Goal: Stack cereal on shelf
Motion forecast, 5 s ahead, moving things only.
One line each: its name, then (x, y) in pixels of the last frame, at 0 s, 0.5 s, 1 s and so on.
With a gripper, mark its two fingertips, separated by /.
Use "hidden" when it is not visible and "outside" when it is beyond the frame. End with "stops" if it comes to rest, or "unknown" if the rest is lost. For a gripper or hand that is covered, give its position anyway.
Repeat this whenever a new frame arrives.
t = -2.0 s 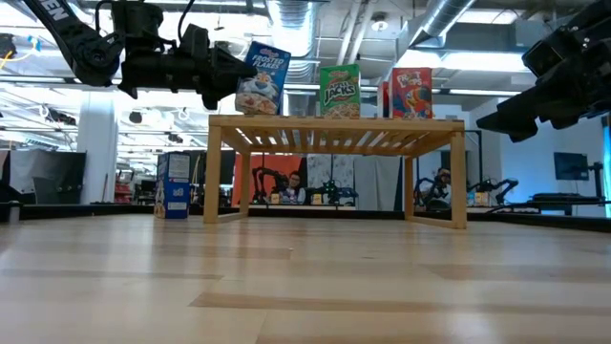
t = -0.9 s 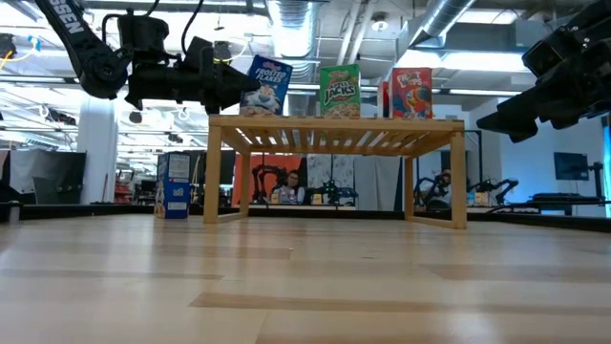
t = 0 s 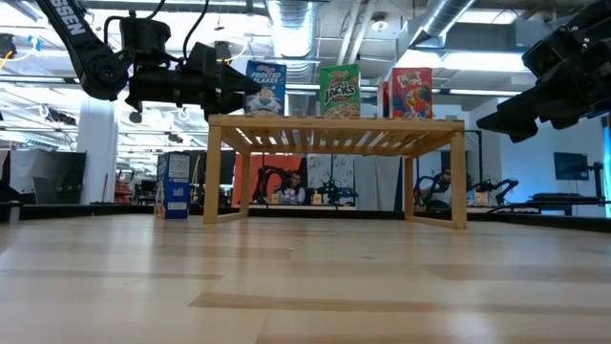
robot's left gripper: (256, 96)/(259, 86) (244, 90)/(247, 79) (243, 93)/(248, 84) (239, 102)/(246, 95) (232, 99)/(240, 92) (202, 87)/(211, 82) (198, 67)/(202, 77) (186, 92)/(186, 103) (172, 117)/(168, 125) (179, 104)/(173, 114) (188, 101)/(181, 113)

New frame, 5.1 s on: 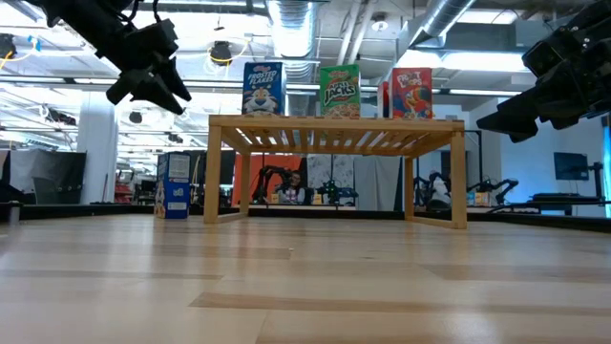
blue Frosted Flakes box: (173, 185) (173, 185) (173, 185) (173, 185) (173, 185) (173, 185) (173, 185) (172, 185) (172, 185) (171, 180) (165, 153)
robot's left gripper: (191, 98)/(182, 112) (191, 111)/(175, 121) (187, 126)/(166, 131) (184, 130)/(161, 135) (184, 143)/(161, 146) (185, 153)/(165, 155) (185, 159)/(165, 160) (180, 160)/(162, 160) (178, 165)/(162, 165) (169, 165)/(164, 163) (160, 138)/(156, 135)

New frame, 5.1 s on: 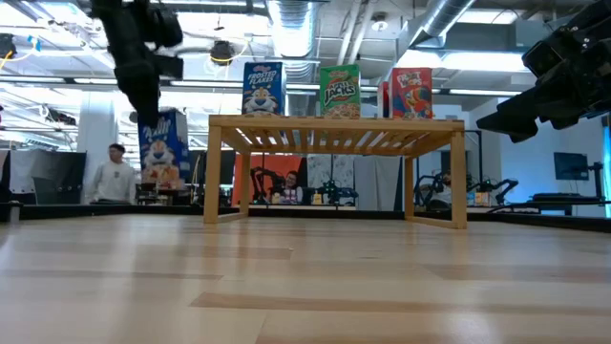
blue Frosted Flakes box: (163, 148) (178, 92) (202, 66) (241, 64) (251, 71) (253, 78) stops
robot's left gripper: (157, 129)/(155, 126) (164, 73)/(163, 71) (188, 51)/(189, 46) (230, 47)/(232, 41) (243, 58)/(247, 51) (242, 64)/(245, 59) (242, 65)/(246, 58) (236, 50)/(238, 42) (195, 28)/(191, 15) (160, 33)/(121, 9) (120, 34)/outside

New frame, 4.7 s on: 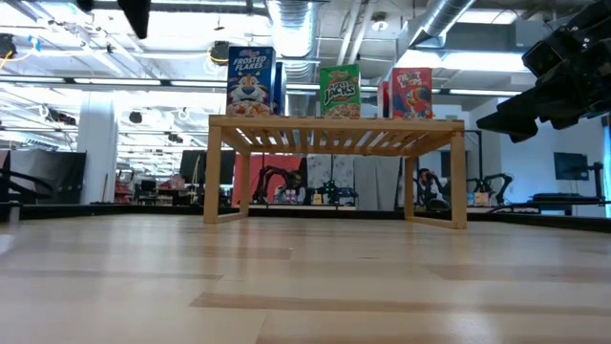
red Froot Loops box: hidden hidden hidden hidden (2, 100) (10, 141) (8, 141) hidden hidden hidden hidden
robot's left gripper: (146, 36)/(91, 11) (96, 30)/outside (21, 36)/outside (9, 99)/outside (25, 108)/outside (51, 109)/outside (31, 98)/outside (22, 101)/outside outside outside outside

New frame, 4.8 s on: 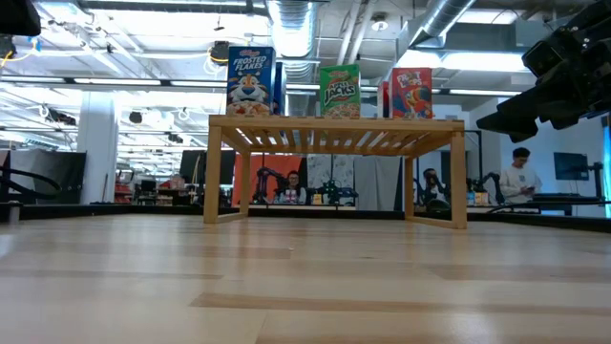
red Froot Loops box: hidden hidden (164, 142) (221, 111) (292, 71) (346, 48) (357, 65) stops
robot's left gripper: outside (76, 97)/(43, 71) (180, 105)/(163, 87) (244, 83)/(231, 63) (283, 51)/(271, 26) (330, 9)/outside (336, 41)/(341, 15) (337, 51)/(343, 27) (337, 51)/(343, 27) (337, 49)/(342, 25) (337, 47)/(342, 21)
robot's right gripper: (499, 116)/(478, 132) (499, 116)/(478, 132) (499, 116)/(478, 132) (499, 116)/(478, 132) (512, 103)/(483, 126) (527, 93)/(481, 126) (521, 95)/(479, 126) (497, 53)/(470, 104) outside/(457, 39) outside/(431, 44) outside/(394, 41)

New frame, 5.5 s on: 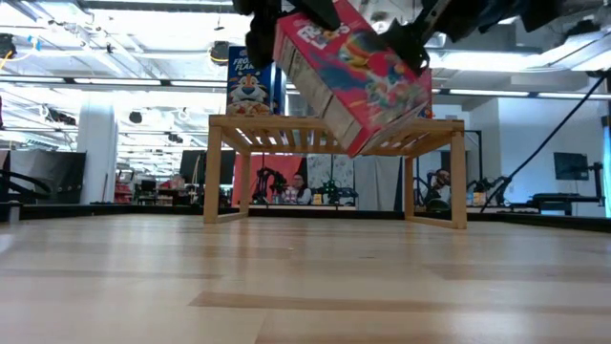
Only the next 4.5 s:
red Froot Loops box: (349, 75) (333, 84) (345, 72) (352, 65) (354, 64) (363, 60) (399, 40) (437, 20) (438, 37) (432, 63)
robot's left gripper: (335, 49)/(339, 23) (328, 55)/(333, 30) (340, 42)/(344, 14) (346, 35)/(351, 6) (345, 37)/(350, 8) (343, 38)/outside outside stops
robot's right gripper: outside/(354, 60) outside/(338, 60) (354, 25)/(337, 80) (356, 31)/(339, 78) (353, 39)/(342, 72) (357, 45)/(347, 75) (401, 3)/(385, 32) outside/(434, 18) (443, 29)/(437, 41) (435, 54)/(430, 64)

